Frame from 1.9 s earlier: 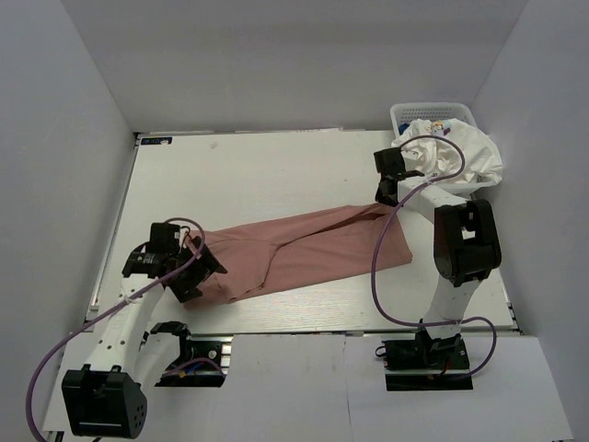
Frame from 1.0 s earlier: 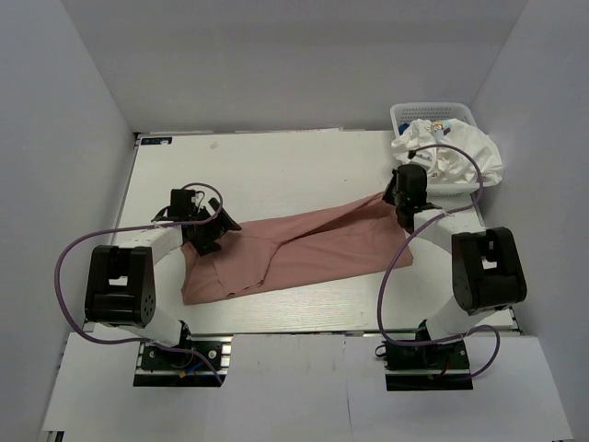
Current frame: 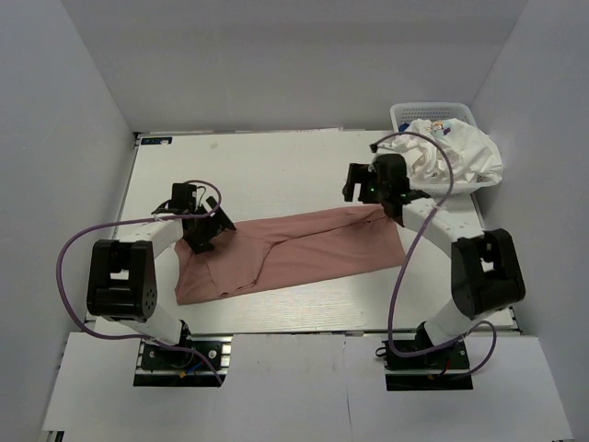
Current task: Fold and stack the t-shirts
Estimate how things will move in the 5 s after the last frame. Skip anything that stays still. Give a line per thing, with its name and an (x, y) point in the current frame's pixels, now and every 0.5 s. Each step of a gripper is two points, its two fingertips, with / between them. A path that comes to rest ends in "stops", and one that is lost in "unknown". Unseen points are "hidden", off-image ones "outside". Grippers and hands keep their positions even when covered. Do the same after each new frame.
pink printed t-shirt: (289, 253) (286, 250) (278, 249) (282, 233) (296, 218) (299, 217) (297, 219) (297, 219) (297, 219) (298, 218) (298, 206)
robot's left gripper: (213, 246)/(233, 228) (210, 238)/(232, 221) (206, 228)/(228, 211) (214, 197)/(234, 182) (281, 144)/(294, 136) (308, 140)/(322, 132) (302, 136)/(317, 127) (275, 173)/(293, 172) (260, 290)/(280, 285) (269, 305)/(269, 305) (278, 275)/(278, 275)
robot's right gripper: (345, 190)/(370, 191) (356, 216)/(383, 213) (397, 241)/(424, 247) (358, 214)/(384, 217) (315, 253)/(338, 250) (300, 280)/(322, 273) (304, 283)/(327, 274) (323, 285)/(349, 282) (321, 306)/(344, 301) (327, 302)/(331, 301) (328, 277)/(328, 277)

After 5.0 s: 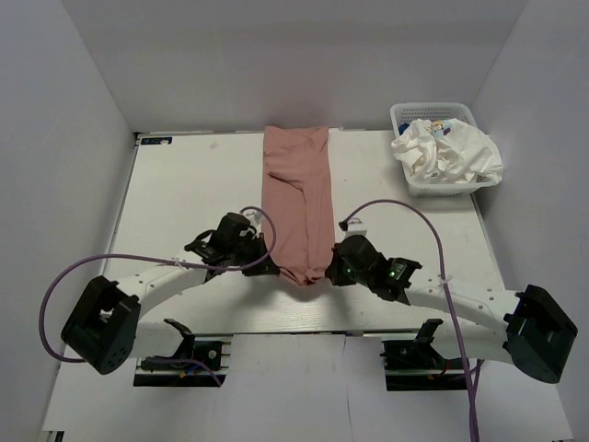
pink printed t-shirt: (298, 205) (297, 188) (296, 183) (296, 182) (296, 182) (296, 182) (296, 182) (296, 182) (297, 185) (298, 199) (294, 193)
robot's left gripper: (279, 271)/(279, 271) (273, 206)/(273, 206) (270, 186)/(270, 186) (259, 180)/(283, 174) (260, 203)/(283, 198) (265, 211)/(287, 206) (256, 222)/(278, 215) (263, 231)/(268, 229) (267, 231)/(267, 231) (268, 242)/(268, 242) (262, 201)/(262, 201)
robot's right gripper: (327, 272)/(327, 272) (323, 209)/(323, 209) (323, 184)/(323, 184) (309, 180)/(334, 181) (294, 198)/(317, 197) (289, 165)/(312, 166) (320, 213)/(343, 217) (319, 229)/(336, 234) (324, 233)/(324, 233) (326, 246)/(326, 246) (323, 207)/(323, 207)

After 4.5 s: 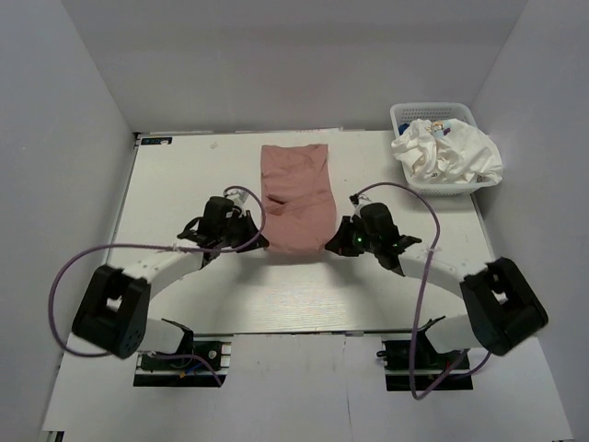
pink printed t-shirt: (298, 200) (294, 193) (291, 186) (288, 182) (288, 183) (288, 185) (288, 185) (288, 185) (285, 184) (231, 170) (192, 162)
robot's left gripper: (268, 242)/(268, 242) (261, 201)/(261, 201) (258, 162)/(258, 162) (253, 154)/(266, 148) (259, 150)/(279, 143) (269, 171)/(288, 163) (258, 171)/(280, 163) (251, 171)/(274, 167) (259, 175)/(259, 175) (206, 166)/(206, 166) (157, 160)/(157, 160)
robot's right gripper: (326, 246)/(326, 246) (323, 207)/(323, 207) (320, 170)/(320, 170) (308, 148)/(325, 154) (308, 150)/(327, 154) (300, 179)/(316, 184) (306, 182)/(325, 186) (327, 211)/(348, 214) (335, 214)/(358, 216) (344, 217)/(368, 219) (345, 211)/(370, 213)

